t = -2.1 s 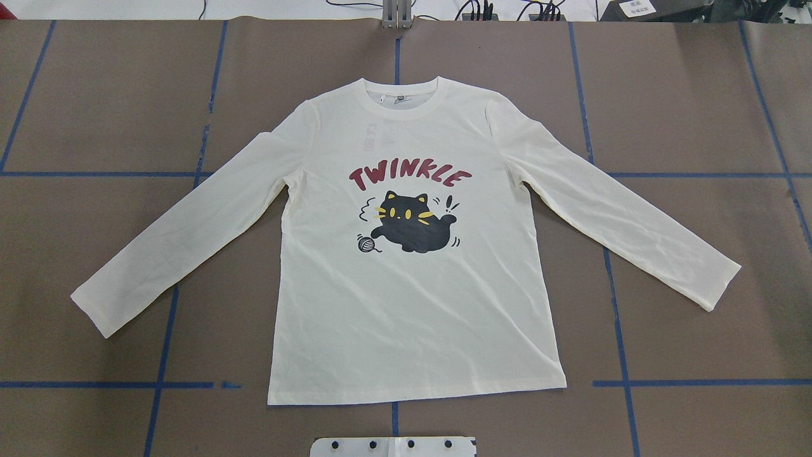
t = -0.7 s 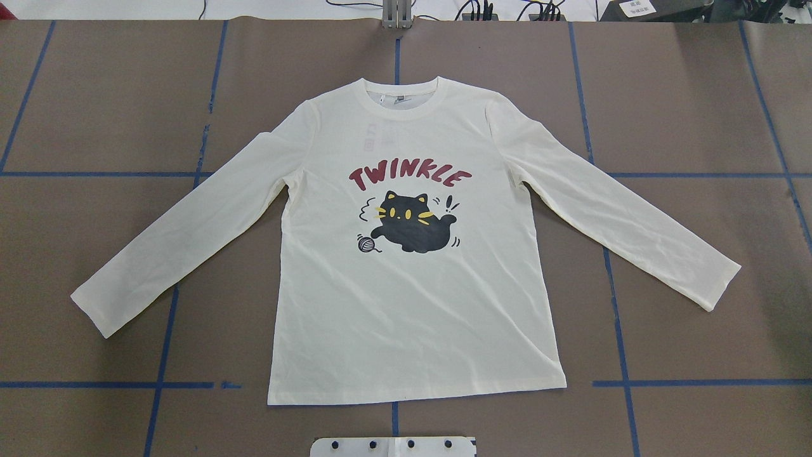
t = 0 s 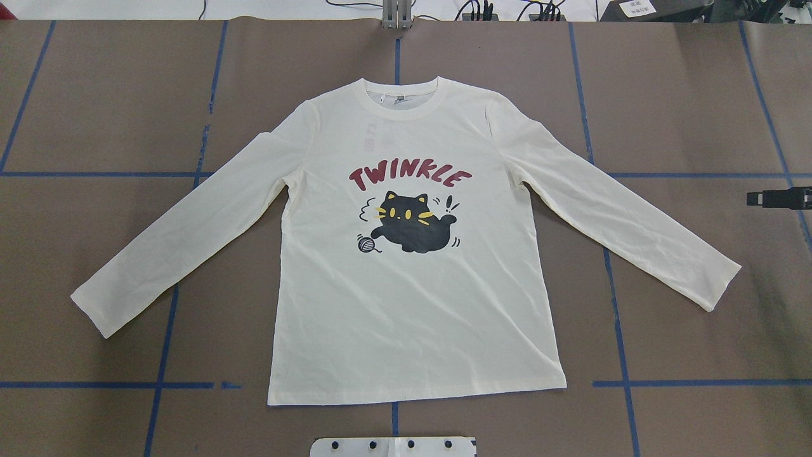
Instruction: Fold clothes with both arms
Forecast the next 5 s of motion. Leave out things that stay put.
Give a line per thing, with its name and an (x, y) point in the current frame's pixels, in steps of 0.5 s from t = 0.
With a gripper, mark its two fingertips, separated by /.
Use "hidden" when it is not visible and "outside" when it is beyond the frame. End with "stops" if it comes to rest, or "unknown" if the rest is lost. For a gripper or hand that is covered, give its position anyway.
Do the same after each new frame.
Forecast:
robot's right gripper: (749, 199)/(787, 198) (728, 243)/(758, 244) (717, 259)/(746, 258) (718, 260)/(744, 260) (722, 260)/(741, 260) (727, 262)/(745, 261) (728, 263)/(743, 262) (724, 266)/(736, 265) (718, 262)/(719, 262) (661, 223)/(662, 223) (527, 164)/(528, 164)

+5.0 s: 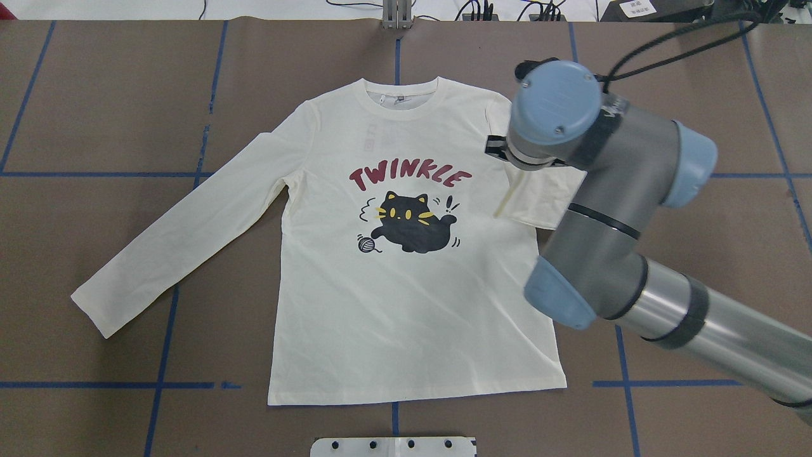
robot's left gripper: outside outside outside outside outside outside outside (10, 235)/(46, 263) (82, 300)/(118, 325) (95, 315)/(121, 332) (97, 317)/(119, 332)
robot's right gripper: (522, 162)/(523, 162) (357, 112)/(357, 112) (296, 152)/(297, 152) (283, 152)/(285, 153) (275, 121)/(309, 130) (334, 78)/(387, 87) (478, 90)/(533, 87) (615, 116)/(667, 101) (683, 134)/(733, 119) stops

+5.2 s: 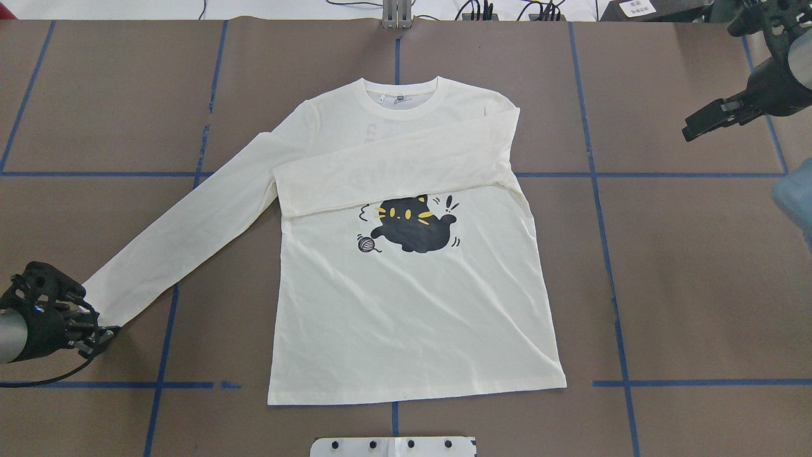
white long-sleeve cat shirt: (377, 244) (379, 244) (382, 244) (391, 243) (399, 241) (405, 243) stops
robot's left gripper: (97, 317)/(118, 331) (110, 322)/(110, 322) (133, 292)/(134, 293) (197, 204)/(197, 204) (282, 131)/(283, 131) (386, 88)/(386, 88) (446, 153)/(447, 153) (476, 192)/(476, 192) (489, 190)/(492, 191) (444, 151)/(483, 166) (324, 112)/(363, 137)
robot's right gripper: (687, 136)/(736, 121) (687, 136)/(736, 121) (687, 136)/(737, 121) (687, 136)/(737, 121) (689, 137)/(738, 122) (689, 137)/(739, 122) (689, 136)/(740, 122) (689, 136)/(740, 122) (688, 135)/(738, 121) (662, 128)/(710, 112) (565, 123)/(613, 106)

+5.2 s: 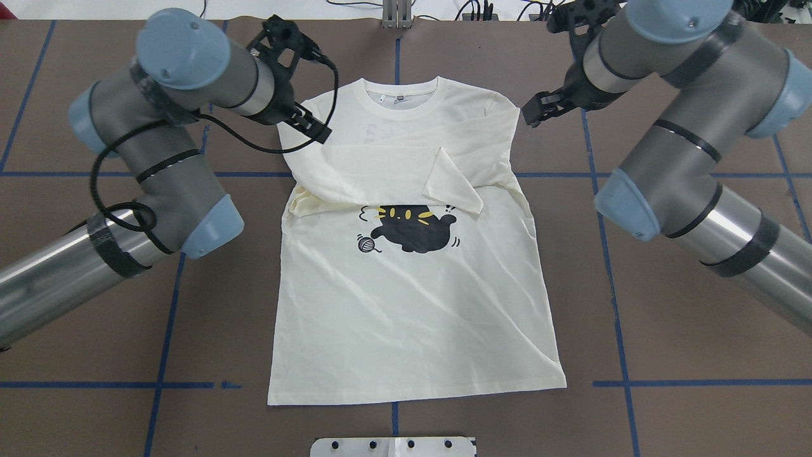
robot's left gripper: (282, 104)/(320, 132) (187, 101)/(217, 134) (170, 107)/(198, 139) (170, 108)/(199, 140) (171, 109)/(200, 141) (171, 110)/(200, 141) (172, 110)/(201, 141) (172, 109)/(201, 141) (173, 110)/(203, 141) (173, 110)/(203, 140) (174, 111)/(208, 135)
robot's right gripper: (529, 122)/(578, 108) (443, 141)/(489, 129) (414, 171)/(450, 160) (416, 185)/(444, 176) (417, 188)/(443, 180) (420, 191)/(441, 183) (429, 188)/(432, 187) (448, 168)/(449, 168) (490, 145)/(491, 145) (498, 145)/(500, 144) (461, 139)/(498, 127)

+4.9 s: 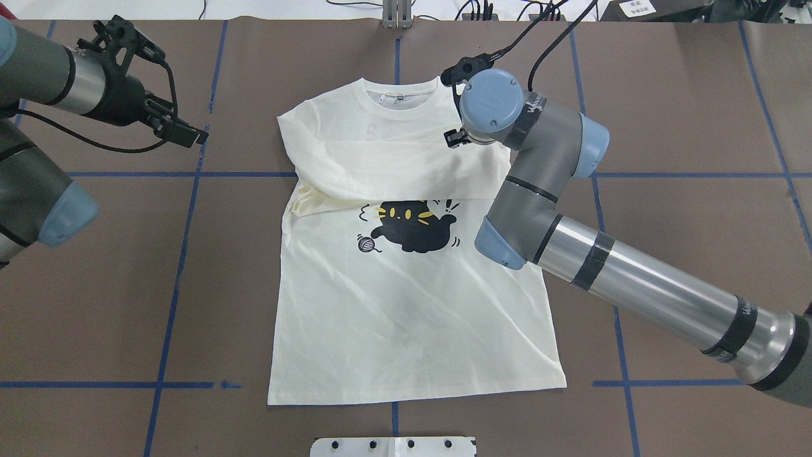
robot's left gripper: (173, 110)/(205, 138) (192, 132)/(231, 147) (232, 246)/(275, 250) (255, 357)/(300, 356) (264, 397)/(297, 395) (271, 400)/(293, 398) (279, 400)/(287, 399) (277, 400)/(287, 399) (277, 401)/(291, 400) (284, 400)/(286, 400) (286, 394)/(288, 394)
robot's right gripper: (468, 139)/(496, 128) (471, 162)/(517, 157) (488, 252)/(537, 261) (498, 321)/(545, 333) (499, 326)/(546, 338) (499, 326)/(547, 339) (499, 328)/(547, 340) (499, 327)/(547, 340) (500, 328)/(547, 340) (500, 328)/(547, 340) (500, 334)/(545, 349)

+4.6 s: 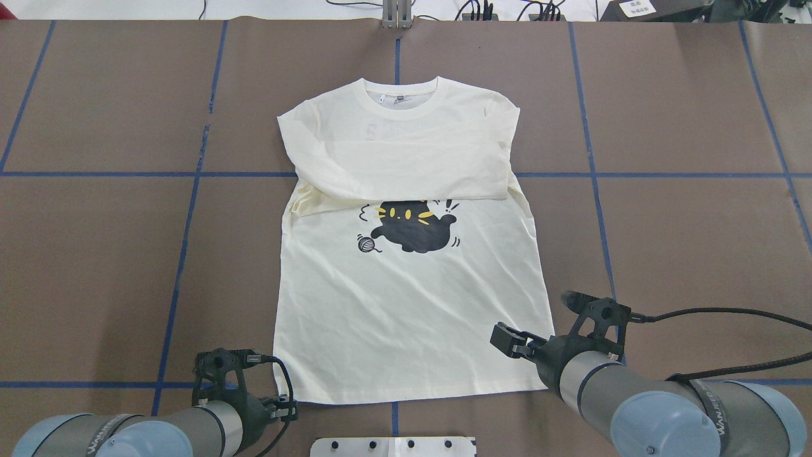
white long-sleeve cat shirt: (410, 245) (410, 245) (410, 245) (410, 245) (410, 245) (410, 245) (410, 245) (411, 246) (412, 274) (407, 235) (407, 208)
robot's left gripper: (284, 399)/(285, 399) (288, 394)/(289, 394) (291, 392)/(292, 392) (294, 393)/(296, 393) (296, 393)/(297, 393) (296, 393)/(297, 393) (296, 393)/(297, 393) (298, 394)/(299, 394) (265, 396)/(266, 396) (256, 279)/(258, 279) (256, 178)/(258, 178)
robot's right gripper: (499, 328)/(547, 340) (502, 337)/(546, 355) (518, 357)/(564, 376) (534, 362)/(568, 375) (541, 369)/(576, 381) (544, 373)/(572, 382) (556, 375)/(558, 375) (554, 365)/(555, 366) (587, 367)/(588, 368) (563, 293)/(565, 293) (555, 178)/(557, 179)

